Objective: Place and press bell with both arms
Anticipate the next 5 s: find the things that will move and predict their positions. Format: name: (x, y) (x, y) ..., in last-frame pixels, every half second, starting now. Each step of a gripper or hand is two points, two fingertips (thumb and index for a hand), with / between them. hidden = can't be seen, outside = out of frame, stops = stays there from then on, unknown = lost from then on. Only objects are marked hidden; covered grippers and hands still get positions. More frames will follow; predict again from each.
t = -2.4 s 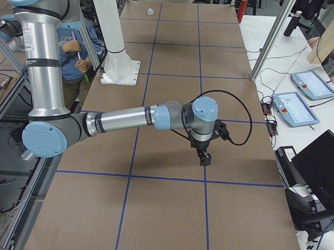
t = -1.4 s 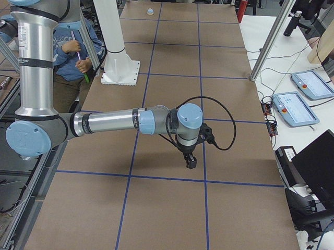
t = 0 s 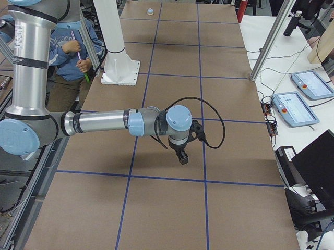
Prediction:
small blue and white bell: (150, 11) (150, 11) (150, 11) (150, 11) (150, 11) (150, 11) (150, 11) (150, 11) (153, 12) (159, 12) (165, 12)
human hand on the right: (80, 60)/(77, 65) (80, 60)/(76, 65) (80, 60)/(75, 66) (79, 60)/(73, 67) (78, 60)/(71, 67) stops
robot's left gripper: outside/(175, 2) (167, 3)/(166, 7) (154, 6)/(154, 10) (151, 10)/(150, 14) (151, 11)/(150, 15) (151, 12)/(150, 16) (150, 12)/(149, 16) (150, 13)/(148, 16) (150, 14)/(149, 17) (153, 16)/(153, 18) (163, 15)/(163, 17)
robot's right gripper: (173, 144)/(181, 160) (171, 143)/(179, 160) (167, 143)/(175, 160) stops

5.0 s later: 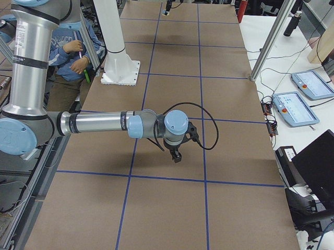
small blue and white bell: (165, 12) (172, 31) (178, 49) (185, 68) (183, 70) (182, 72) stops
human hand on the left: (79, 42)/(82, 49) (79, 42)/(82, 49) (79, 42)/(82, 49) (79, 42)/(82, 49) (79, 42)/(82, 49) (77, 39)/(80, 45) (72, 32)/(75, 37) outside outside outside (37, 17)/(32, 14)
robot's left gripper: (165, 15)/(165, 17) (176, 26)/(177, 29) (183, 50)/(185, 54) (184, 67)/(186, 72) (182, 70)/(184, 76) (181, 72)/(183, 77) (181, 72)/(183, 78) (182, 71)/(184, 77) (187, 60)/(189, 66) (186, 42)/(188, 46) (184, 30)/(186, 34)
robot's right gripper: (167, 142)/(174, 158) (172, 136)/(180, 151) (175, 132)/(182, 148) (175, 132)/(182, 147) (175, 132)/(182, 147) (175, 132)/(182, 147) (176, 131)/(183, 146) (179, 127)/(186, 141) (192, 103)/(196, 116) (190, 81)/(191, 89) (185, 72)/(185, 72)

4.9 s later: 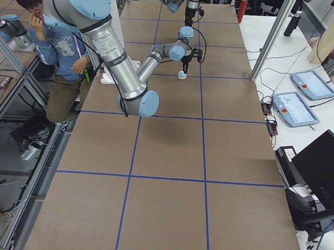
human hand on the left: (37, 17)/(32, 14) (37, 17)/(32, 15) (37, 18)/(31, 15) (37, 18)/(31, 15) (37, 17)/(32, 14) (38, 16)/(34, 11) (42, 17)/(38, 12) (46, 28)/(43, 27) (50, 39)/(48, 41) stops
robot's left gripper: (185, 32)/(187, 35) (183, 29)/(185, 32) (183, 28)/(184, 32) (183, 28)/(184, 31) (183, 28)/(184, 31) (183, 27)/(184, 31) (185, 20)/(184, 23) (183, 9)/(180, 13) (184, 1)/(181, 5) outside/(181, 2) outside
robot's right gripper: (185, 73)/(185, 74) (185, 67)/(185, 67) (183, 71)/(183, 71) (183, 72)/(183, 72) (185, 70)/(185, 70) (186, 79)/(186, 79) (190, 105)/(190, 105) (181, 136)/(181, 141) (172, 145)/(174, 160) (170, 147)/(173, 165) (170, 147)/(173, 164)

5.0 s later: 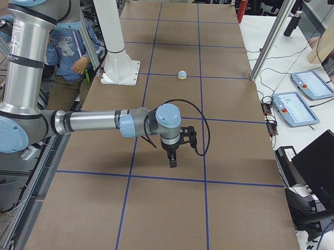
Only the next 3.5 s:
human hand on the left: (50, 39)/(48, 41) (62, 39)/(63, 43) (74, 39)/(76, 44) (76, 42)/(79, 47) (78, 44)/(81, 50) (81, 46)/(84, 53) (82, 45)/(85, 52) (83, 45)/(86, 51)
robot's right gripper: (170, 147)/(173, 164) (170, 144)/(174, 160) (174, 142)/(178, 158) (180, 144)/(184, 160) (183, 146)/(187, 162) stops

